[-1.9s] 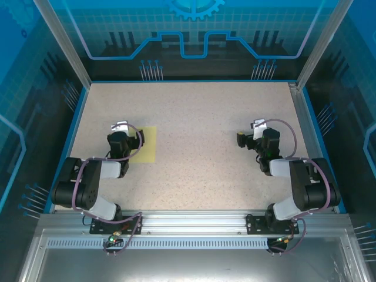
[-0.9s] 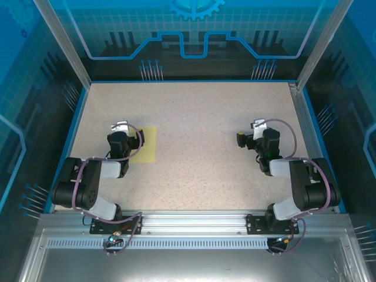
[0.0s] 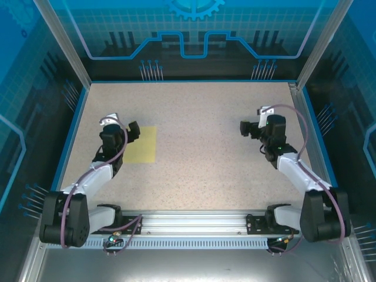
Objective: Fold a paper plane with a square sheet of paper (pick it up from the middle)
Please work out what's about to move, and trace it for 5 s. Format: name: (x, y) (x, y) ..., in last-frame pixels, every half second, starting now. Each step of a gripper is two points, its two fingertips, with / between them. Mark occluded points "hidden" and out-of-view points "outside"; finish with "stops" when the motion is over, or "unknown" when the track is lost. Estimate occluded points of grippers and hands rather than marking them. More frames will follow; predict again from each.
yellow square sheet of paper: (135, 145) (135, 145) (135, 145) (150, 146) (166, 147) (178, 149) (181, 149) (196, 153) (204, 154) stops
robot's left gripper: (112, 129)/(131, 123) (126, 137)/(143, 128) (136, 146)/(152, 136) (158, 148)/(173, 139) (179, 149)/(195, 142) (142, 150)/(158, 140) (136, 152)/(153, 143) (153, 151)/(168, 144) (161, 149)/(176, 143) (161, 152)/(176, 146) (165, 152)/(180, 147)
robot's right gripper: (245, 122)/(266, 121) (243, 131)/(261, 135) (230, 140)/(246, 145) (231, 145)/(248, 150) (228, 146)/(243, 151) (184, 136)/(194, 136) (178, 140)/(188, 140) (204, 149)/(213, 151) (203, 145)/(217, 145) (196, 152)/(214, 149) (195, 154)/(214, 151)

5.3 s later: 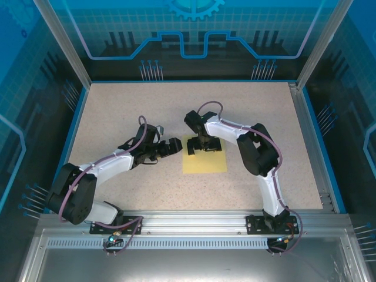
yellow square sheet of paper: (204, 154) (204, 153) (204, 153) (203, 153) (204, 153) (202, 151) (196, 146) (195, 146) (201, 149) stops
robot's left gripper: (165, 152)/(180, 147) (165, 152)/(180, 147) (165, 152)/(181, 146) (165, 152)/(180, 147) (165, 151)/(181, 146) (165, 151)/(181, 146) (163, 150)/(178, 143) (167, 148)/(180, 141) (179, 151)/(191, 144) (190, 150)/(199, 146) (196, 152)/(200, 150)
robot's right gripper: (195, 154)/(214, 151) (196, 154)/(213, 152) (195, 153)/(213, 152) (193, 151)/(212, 150) (194, 151)/(212, 151) (200, 150)/(209, 150) (192, 141)/(198, 142) (196, 139)/(202, 142) (203, 145)/(212, 149) (207, 146)/(216, 152) (207, 145)/(215, 151)

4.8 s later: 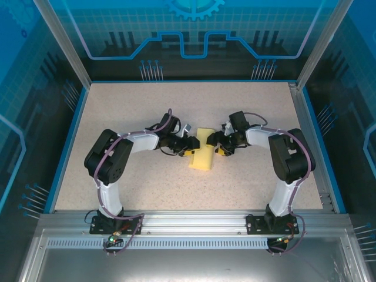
robot's left gripper: (195, 152)/(201, 149) (197, 149)/(198, 149) (197, 150)/(198, 149) (196, 150)/(198, 149) (183, 147)/(192, 144) (178, 145)/(188, 142) (177, 145)/(187, 142) (177, 145)/(187, 141) (177, 145)/(186, 142) (178, 146)/(186, 143) (190, 147)/(191, 147)

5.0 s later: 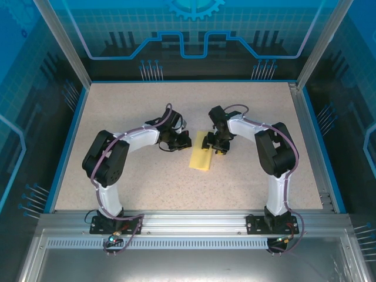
robot's right gripper: (206, 150)/(217, 153) (206, 150)/(217, 154) (206, 150)/(217, 154) (207, 143)/(216, 146) (204, 145)/(204, 145) (206, 150)/(206, 150) (208, 153)/(208, 153) (208, 153)/(208, 153) (207, 156)/(207, 156) (207, 155)/(207, 155) (206, 161)/(206, 161)

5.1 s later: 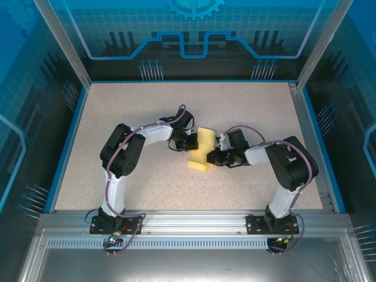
robot's right gripper: (206, 161)/(206, 161) (204, 159)/(204, 159) (204, 164)/(205, 164) (202, 165)/(202, 165) (203, 167)/(204, 167) (205, 170)/(205, 170) (203, 163)/(204, 164) (205, 168)/(206, 168) (208, 145)/(209, 145) (209, 149)/(210, 149) (210, 141)/(211, 142)

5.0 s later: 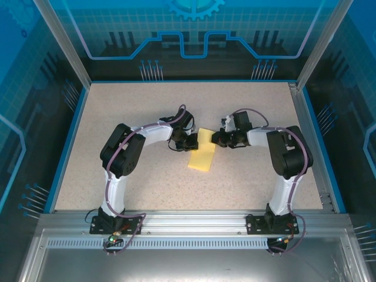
robot's left gripper: (196, 150)/(196, 150) (196, 150)/(196, 150) (196, 150)/(196, 150) (196, 150)/(196, 150) (196, 150)/(196, 150) (196, 150)/(196, 150) (196, 151)/(197, 151) (194, 156)/(195, 156) (185, 149)/(191, 145) (187, 151)/(194, 147) (187, 154)/(195, 149)
robot's right gripper: (210, 141)/(211, 141) (211, 141)/(211, 142) (212, 139)/(212, 139) (212, 132)/(213, 132) (213, 135)/(214, 136) (214, 134)/(215, 134) (215, 134)/(216, 135) (217, 133)/(225, 135) (206, 151)/(212, 153) (207, 154)/(212, 156) (208, 156)/(213, 158)

